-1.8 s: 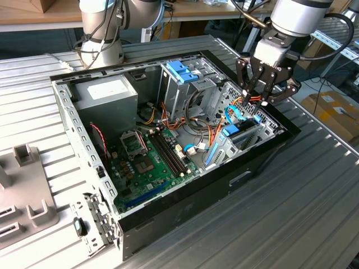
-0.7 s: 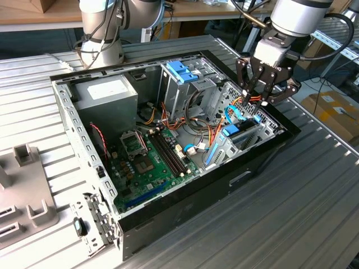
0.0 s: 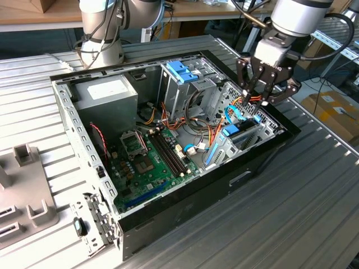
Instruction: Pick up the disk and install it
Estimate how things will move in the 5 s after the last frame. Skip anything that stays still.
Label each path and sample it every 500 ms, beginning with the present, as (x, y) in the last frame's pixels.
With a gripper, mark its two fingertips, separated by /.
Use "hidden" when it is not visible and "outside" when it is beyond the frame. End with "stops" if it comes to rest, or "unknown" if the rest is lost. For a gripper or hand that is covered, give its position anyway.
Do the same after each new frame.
gripper: (248, 102)/(258, 108) (251, 101)/(261, 106) (253, 100)/(263, 105) (253, 99)/(263, 104) (253, 99)/(263, 104) (253, 99)/(263, 104) (255, 97)/(265, 102) (258, 96)/(268, 101) (262, 94)/(272, 99) stops

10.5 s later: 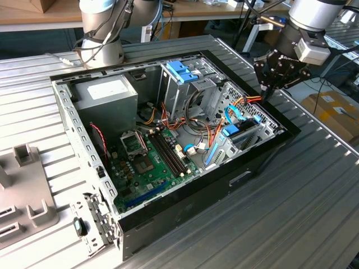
black SATA power connector: (264, 100) (266, 98) (267, 95) (268, 92) (266, 93) (262, 95) (259, 96) (257, 97) stops
gripper: (264, 95)/(267, 95) (267, 91)/(269, 92) (269, 87)/(272, 88) (270, 87)/(272, 87) (264, 89)/(267, 89) (259, 91)/(261, 91) (258, 91)/(261, 92) stops

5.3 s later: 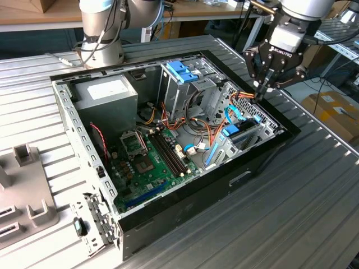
black SATA power connector: (256, 99) (255, 99) (255, 100) (255, 100) (255, 100) (254, 100) (253, 101) (252, 102) (251, 102) (250, 103) (248, 106)
gripper: (258, 94)/(261, 95) (258, 95)/(261, 96) (258, 95)/(261, 96) (258, 95)/(261, 96) (258, 95)/(261, 96) (258, 95)/(261, 97) (258, 96)/(261, 97) (258, 96)/(260, 98) (257, 97)/(259, 99) (254, 99)/(256, 101) (251, 102)/(253, 104)

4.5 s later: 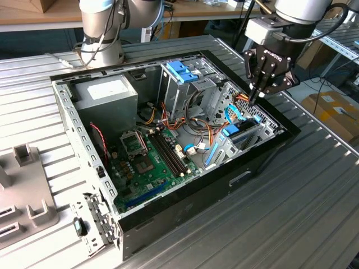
black SATA power connector: (250, 103) (248, 106) (246, 108) (245, 109) (243, 110) (243, 111) (243, 112) (243, 112) (243, 113) (243, 113) (246, 115)
gripper: (254, 99)/(256, 101) (251, 102)/(253, 104) (250, 103)/(252, 105) (249, 104)/(251, 106) (247, 106)/(249, 108) stops

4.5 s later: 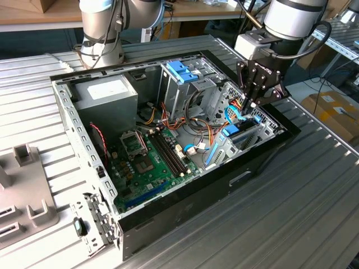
black SATA power connector: (243, 113) (246, 115) (248, 116) (248, 117) (247, 117) stops
gripper: (247, 108)/(249, 110) (249, 108)/(251, 110) (252, 112)/(254, 114) (250, 113)/(252, 115) (250, 114)/(252, 116) (250, 114)/(252, 116) stops

